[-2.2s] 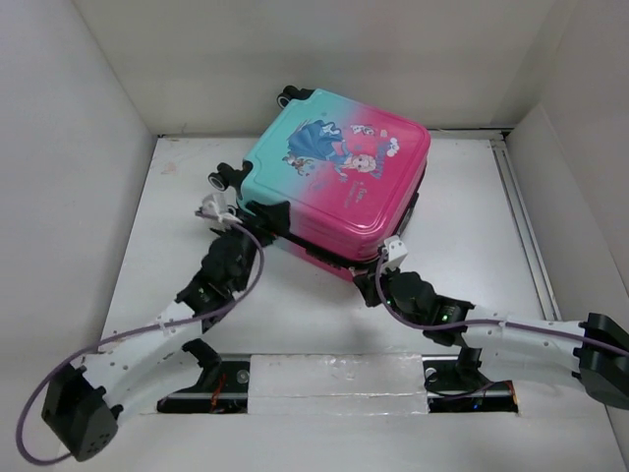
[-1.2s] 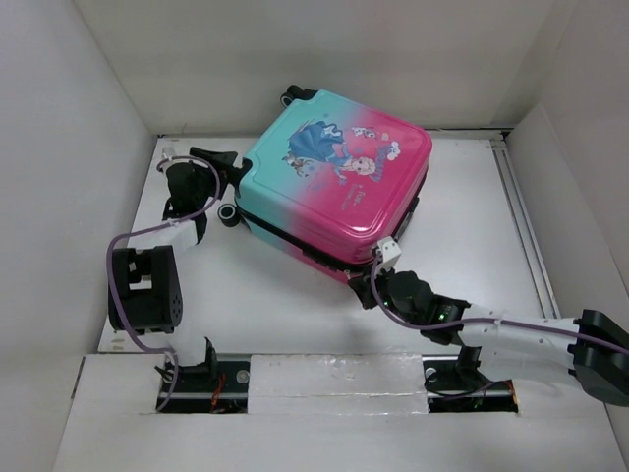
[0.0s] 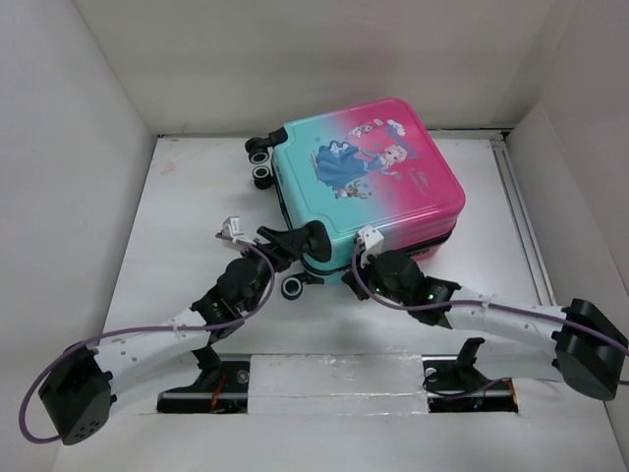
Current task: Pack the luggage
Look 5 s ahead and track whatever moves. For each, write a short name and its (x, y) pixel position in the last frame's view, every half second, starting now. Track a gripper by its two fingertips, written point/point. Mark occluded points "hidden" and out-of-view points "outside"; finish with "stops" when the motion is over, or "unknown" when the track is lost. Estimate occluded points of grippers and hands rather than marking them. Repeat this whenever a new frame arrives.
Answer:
pink and teal suitcase: (362, 188) (352, 179) (361, 183) (365, 183) (389, 176) (408, 173) stops
robot's left gripper: (292, 238)/(306, 229) (323, 248)/(336, 243) (347, 252)/(361, 249) (360, 251)/(373, 250) (412, 241)/(422, 237) (409, 236)/(417, 232) (371, 238)/(381, 236) (394, 243)/(403, 239) (385, 243)/(409, 242) (272, 187)/(295, 171) (288, 177)/(302, 159)
robot's right gripper: (341, 277)/(341, 277) (366, 259)/(366, 259) (371, 278)/(371, 278) (393, 273)/(393, 273) (417, 263)/(417, 263) (419, 269)/(419, 269) (390, 274)/(390, 274) (374, 266)/(374, 266) (367, 266)/(381, 260) (362, 283)/(383, 272) (365, 280)/(387, 262)

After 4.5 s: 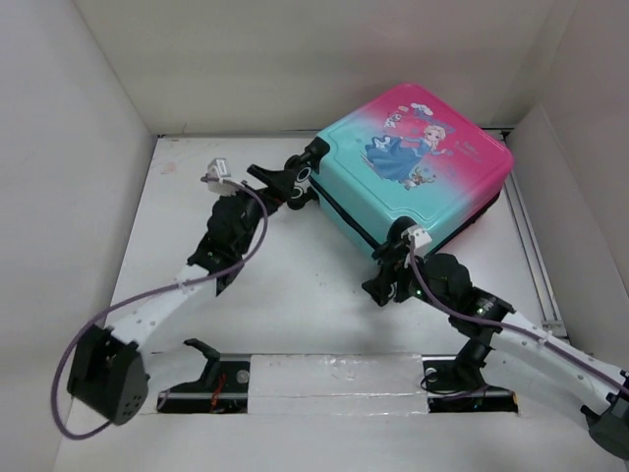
pink and teal suitcase: (407, 175) (407, 175) (407, 175) (393, 173) (352, 172) (340, 180) (347, 174) stops
robot's left gripper: (271, 187)/(294, 170) (288, 177)/(302, 159) (301, 161)/(307, 147) (299, 161)/(302, 150) (276, 210)/(279, 201) (272, 239)/(280, 235) (308, 235)/(321, 234) (313, 238)/(326, 237) (314, 238)/(327, 238) (319, 240)/(331, 240) (320, 240)/(332, 241)
robot's right gripper: (362, 284)/(383, 272) (365, 280)/(387, 262) (373, 270)/(397, 254) (391, 251)/(417, 243) (440, 209)/(469, 210) (421, 202)/(426, 200) (392, 239)/(398, 236) (400, 218)/(411, 214) (415, 229)/(427, 226) (418, 221)/(430, 219) (422, 216)/(429, 215)

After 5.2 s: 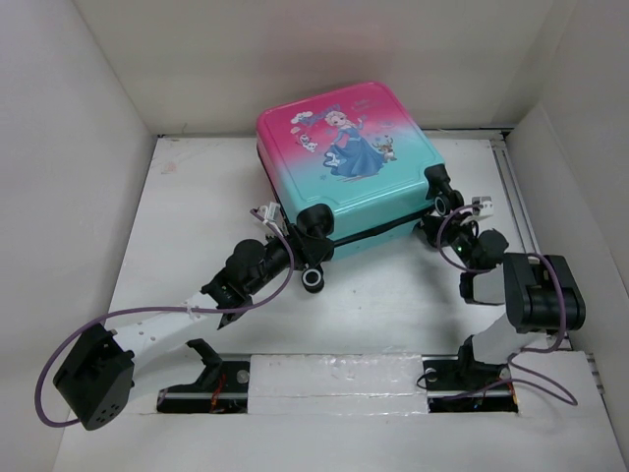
pink and teal suitcase: (351, 173) (352, 172) (359, 171) (358, 171) (356, 172) (356, 174) (358, 178) (362, 175) (367, 172) (381, 168) (389, 160)
robot's left gripper: (320, 240)/(332, 241) (327, 240)/(338, 240) (358, 240)/(368, 239) (349, 240)/(361, 240) (333, 240)/(346, 240) (332, 241)/(345, 241) (325, 244)/(338, 244) (350, 244)/(362, 244) (347, 231)/(359, 230) (361, 236)/(373, 234) (361, 215)/(374, 212)
robot's right gripper: (423, 216)/(426, 215) (396, 228)/(396, 228) (351, 249)/(351, 249) (376, 255)/(377, 255) (387, 244)/(401, 240) (388, 231)/(389, 231) (419, 233)/(421, 233) (343, 261)/(344, 261) (324, 255)/(326, 255) (332, 258)/(333, 258) (335, 236)/(336, 236)

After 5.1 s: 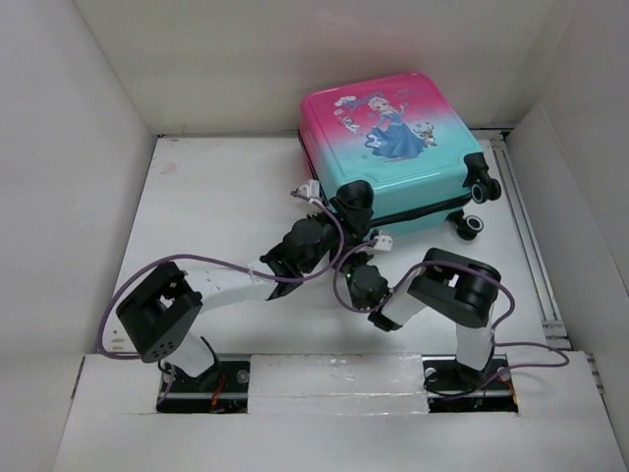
pink and teal suitcase: (390, 158) (392, 167) (393, 170) (393, 170) (393, 170) (393, 169) (393, 168) (392, 166) (392, 165) (392, 171) (391, 173)
robot's left gripper: (359, 213)/(373, 210) (370, 230)/(396, 233) (311, 245)/(321, 245) (351, 260)/(366, 264) (350, 252)/(366, 256) (360, 255)/(363, 256) (352, 252)/(355, 253) (345, 251)/(348, 251) (345, 251)/(348, 251) (339, 250)/(342, 250) (327, 235)/(331, 235)
robot's right gripper: (329, 237)/(330, 237) (295, 300)/(314, 284) (322, 290)/(340, 279) (365, 245)/(396, 238) (367, 249)/(395, 239) (365, 250)/(391, 239) (357, 246)/(387, 234) (371, 247)/(403, 239) (353, 250)/(379, 239) (372, 252)/(388, 246) (376, 260)/(391, 253)

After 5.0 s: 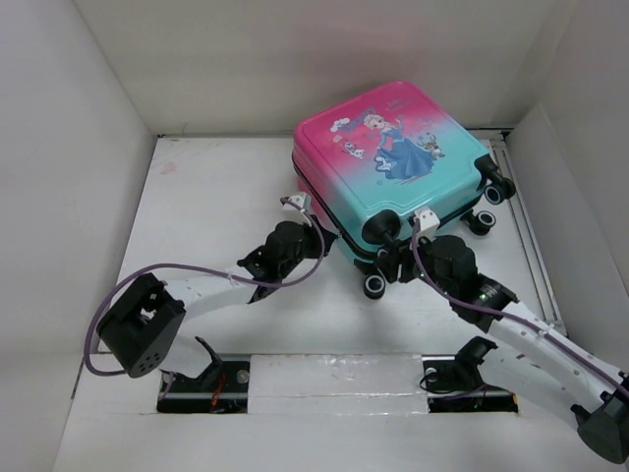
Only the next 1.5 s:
pink and teal suitcase: (391, 173) (381, 184) (344, 195) (331, 201)
robot's left gripper: (326, 233)/(330, 233) (239, 224)/(269, 210) (219, 228)/(246, 212) (219, 223)/(243, 213)
robot's right gripper: (375, 261)/(390, 254) (340, 274)/(356, 264) (301, 297)/(320, 278) (342, 265)/(368, 237)

